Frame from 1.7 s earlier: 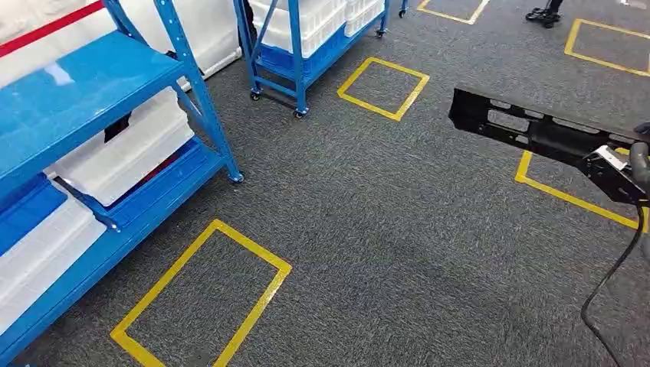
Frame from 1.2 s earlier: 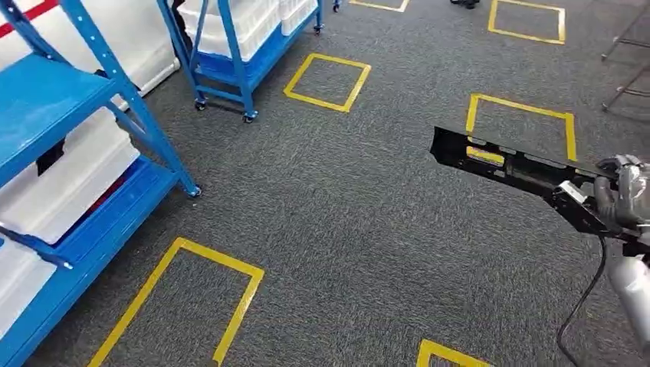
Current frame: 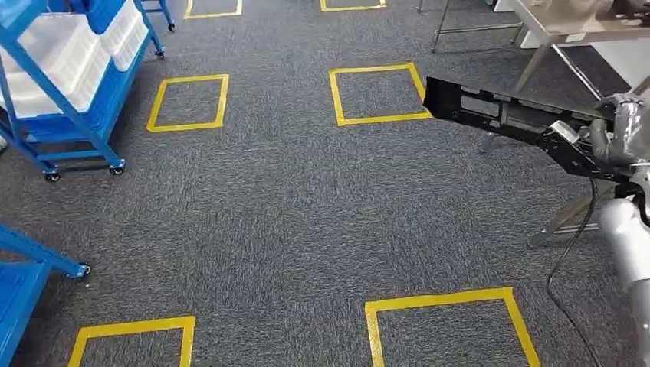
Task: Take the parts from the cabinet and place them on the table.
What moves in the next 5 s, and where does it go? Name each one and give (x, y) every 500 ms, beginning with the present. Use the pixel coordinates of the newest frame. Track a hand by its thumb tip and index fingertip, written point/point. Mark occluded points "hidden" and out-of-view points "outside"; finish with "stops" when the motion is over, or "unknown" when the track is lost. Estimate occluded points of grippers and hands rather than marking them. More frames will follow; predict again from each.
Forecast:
black license plate holder: (544, 124) (542, 114) (538, 113) (534, 121) (537, 126) (543, 128) (547, 128) (549, 128) (547, 131) (549, 139) (553, 130)
right five-fingered robot hand: (598, 123)/(596, 106) (594, 111)/(591, 94) (589, 109)/(586, 93) (584, 120)/(581, 104) (585, 125)/(582, 109) (592, 127)/(588, 111) (597, 128)/(593, 112) (598, 128)/(594, 112) (595, 132)/(591, 116) (597, 138)/(593, 121) (601, 123)/(597, 105)

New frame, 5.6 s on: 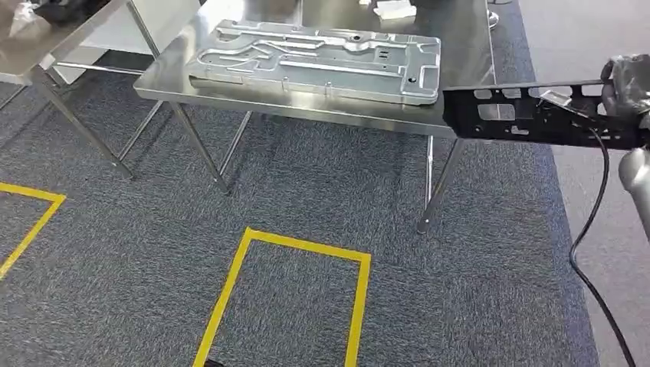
black license plate holder: (564, 114) (570, 59) (570, 44) (576, 54) (540, 71) (459, 85) (395, 82) (389, 79) (391, 89) (396, 93) (391, 96)
right five-fingered robot hand: (608, 92)/(605, 74) (627, 30)/(623, 14) (633, 13)/(629, 1) (635, 21)/(631, 5) (578, 47)/(571, 27) (477, 69)/(465, 48) (409, 62)/(394, 40) (399, 49)/(383, 27) (400, 59)/(383, 37) (406, 63)/(390, 41) (404, 69)/(389, 47)

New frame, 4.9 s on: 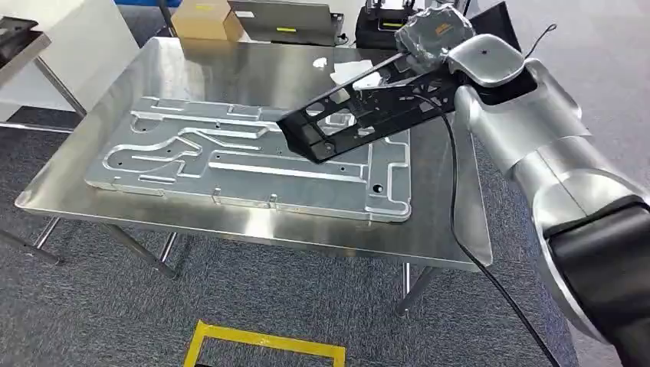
black license plate holder: (398, 94) (356, 111) (300, 156) (299, 163) (307, 168) (341, 168) (354, 170) (356, 174) (354, 180) stops
right five-fingered robot hand: (413, 64)/(399, 42) (368, 98)/(351, 74) (324, 159)/(308, 136) (328, 171)/(312, 149) (339, 175)/(324, 153) (376, 173)/(363, 152) (392, 180)/(378, 160) (394, 188)/(379, 167) (394, 197)/(380, 178) (393, 202)/(376, 180) (401, 190)/(383, 160)

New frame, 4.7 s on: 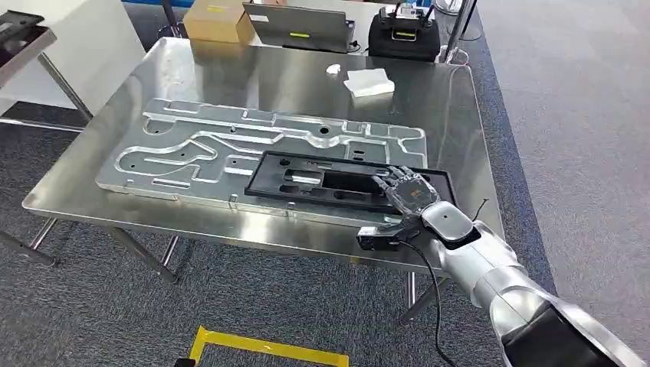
black license plate holder: (350, 186) (354, 177) (359, 170) (359, 171) (359, 176) (364, 178) (364, 175) (376, 162) (384, 142) (394, 122) (403, 104)
right five-fingered robot hand: (393, 203)/(373, 177) (405, 181)/(390, 149) (441, 134)/(432, 90) (523, 55)/(515, 2) (550, 62)/(555, 0) (564, 81)/(569, 4) (593, 103)/(597, 22) (605, 116)/(607, 38) (609, 116)/(612, 38) (577, 159)/(580, 87) (522, 224)/(520, 163)

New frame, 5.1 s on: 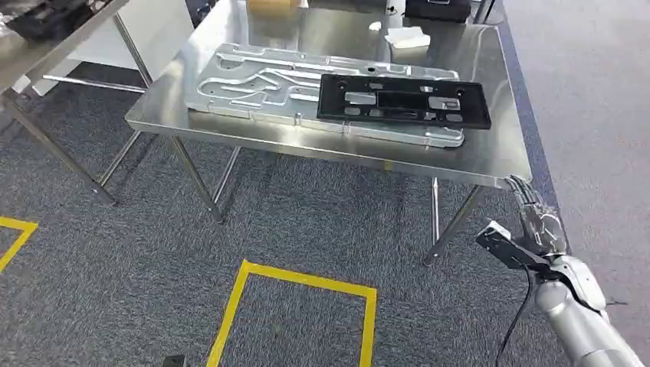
black license plate holder: (404, 100) (401, 85) (409, 84) (416, 84) (445, 91) (506, 107) (565, 129) (622, 160) hidden hidden hidden
right five-fingered robot hand: (511, 237)/(507, 179) (498, 271)/(492, 220) (495, 283)/(495, 230) (500, 301)/(505, 249) (503, 314)/(510, 261) (500, 316)/(505, 264) (492, 318)/(495, 265) (490, 326)/(491, 275) (479, 334)/(480, 284) (471, 344)/(472, 296) (466, 347)/(467, 300)

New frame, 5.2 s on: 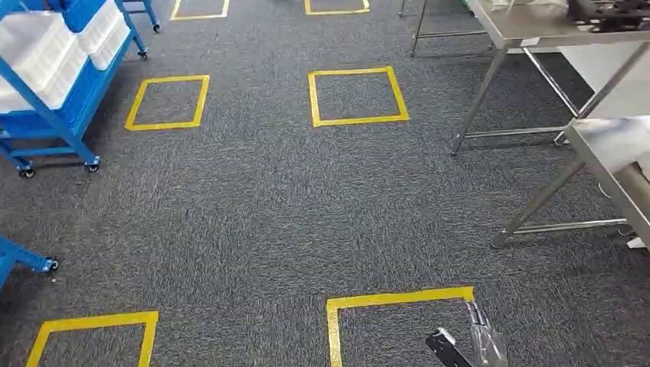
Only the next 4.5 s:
right five-fingered robot hand: (465, 346)/(465, 299) (454, 348)/(456, 302) (455, 354)/(458, 310) (457, 362)/(461, 320) (457, 365)/(460, 334) (447, 365)/(449, 352) outside outside outside outside

